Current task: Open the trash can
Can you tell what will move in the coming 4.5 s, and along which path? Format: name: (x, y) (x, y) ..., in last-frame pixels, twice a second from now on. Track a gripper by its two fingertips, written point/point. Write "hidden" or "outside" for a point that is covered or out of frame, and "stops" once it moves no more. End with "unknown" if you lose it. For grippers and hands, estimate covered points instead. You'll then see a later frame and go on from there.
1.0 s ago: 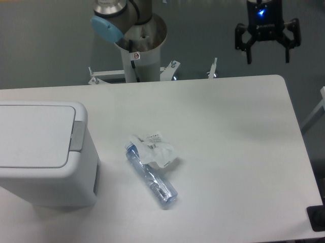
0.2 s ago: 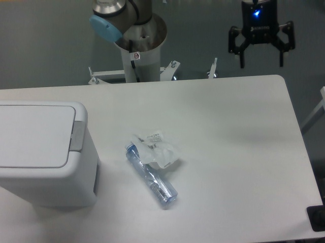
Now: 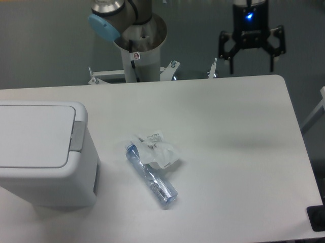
gripper: (275, 68)/(238, 70) (228, 85)/(191, 87) (181, 102)/(144, 100) (146, 124)/(108, 118) (132, 133)/(93, 126) (125, 139)/(87, 132) (122, 141)/(84, 134) (119, 142)/(81, 135) (120, 143)/(82, 136) (120, 144)/(82, 137)

